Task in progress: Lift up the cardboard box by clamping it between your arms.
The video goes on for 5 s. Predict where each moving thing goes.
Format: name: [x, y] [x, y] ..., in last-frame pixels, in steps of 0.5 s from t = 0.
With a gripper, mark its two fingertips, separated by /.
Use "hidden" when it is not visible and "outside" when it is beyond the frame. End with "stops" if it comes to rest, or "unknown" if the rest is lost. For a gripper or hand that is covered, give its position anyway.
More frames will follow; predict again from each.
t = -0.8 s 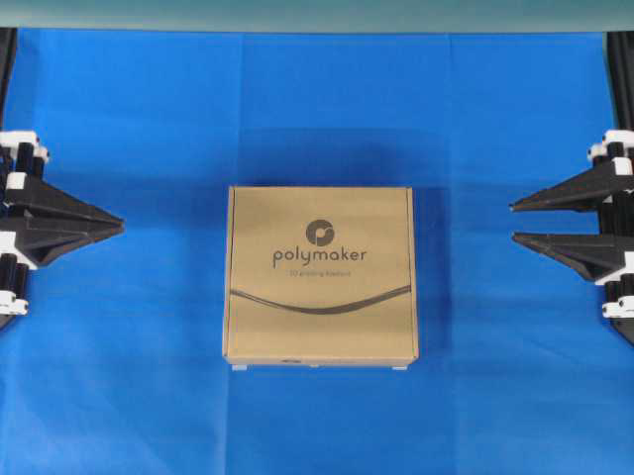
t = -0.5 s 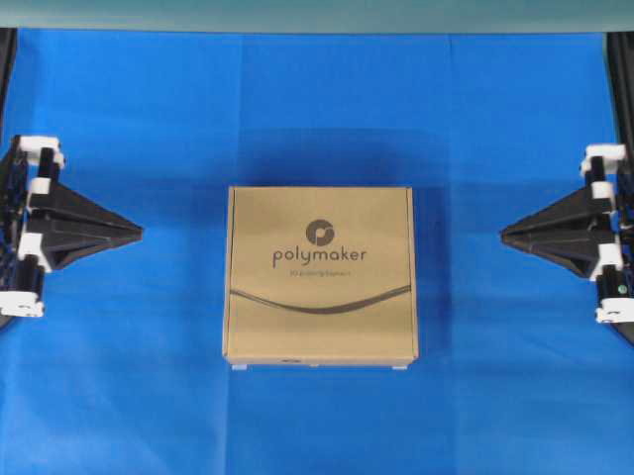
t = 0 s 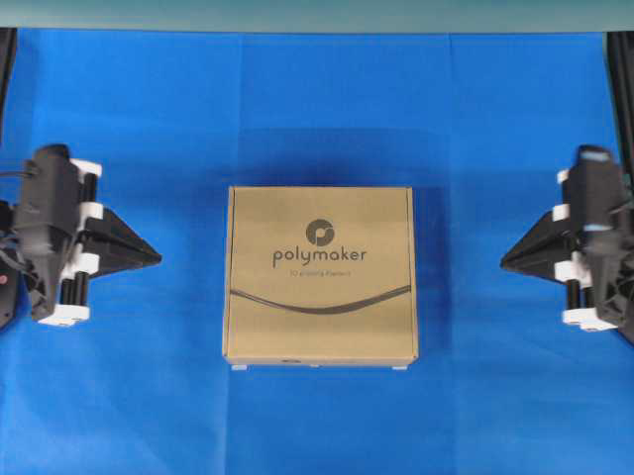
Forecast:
brown Polymaker cardboard box: [320, 275] [320, 275] [320, 275] [320, 275] [320, 275] [319, 275] [319, 275] [328, 268] [336, 254] [336, 228] [339, 215]
left gripper: [161, 257]/[160, 261] [164, 276]/[164, 279] [172, 293]/[172, 296] [197, 299]/[197, 302] [216, 297]/[216, 301] [224, 297]/[224, 301] [232, 296]/[232, 300] [232, 282]/[232, 286] [226, 263]/[226, 267] [209, 240]/[209, 245] [203, 225]/[203, 230]
right gripper: [500, 261]/[500, 265] [500, 280]/[500, 283] [502, 289]/[502, 292] [476, 290]/[476, 294] [445, 291]/[445, 295] [426, 293]/[426, 297] [407, 295]/[407, 299] [425, 282]/[425, 286] [443, 267]/[443, 271] [460, 237]/[460, 242] [475, 227]/[475, 231]

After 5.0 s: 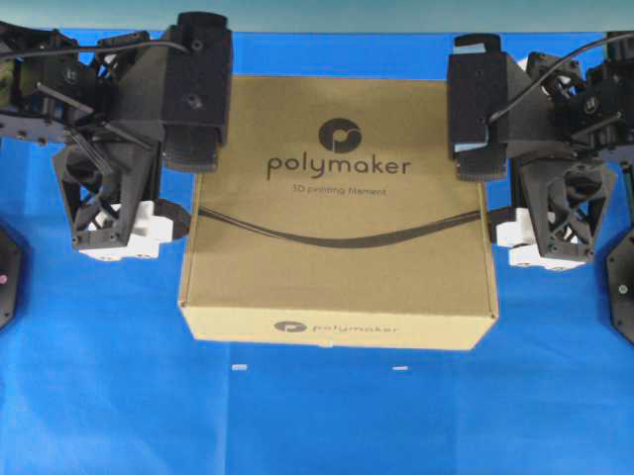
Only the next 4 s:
brown Polymaker cardboard box: [339, 214] [341, 229] [340, 247] [332, 270] [323, 281] [321, 282] [321, 279] [321, 270] [319, 261]
left gripper: [202, 224]/[202, 229] [215, 242]/[215, 247] [227, 261]/[227, 265] [236, 283]/[236, 287] [233, 296]/[233, 299] [234, 301]/[234, 305] [234, 298]/[234, 302] [235, 288]/[235, 292] [230, 279]/[230, 283]
right gripper: [477, 226]/[477, 231] [467, 240]/[467, 244] [452, 258]/[452, 262] [429, 283]/[429, 287] [414, 293]/[414, 297] [409, 297]/[409, 301] [408, 295]/[408, 299] [408, 286]/[408, 290] [408, 272]/[408, 276]

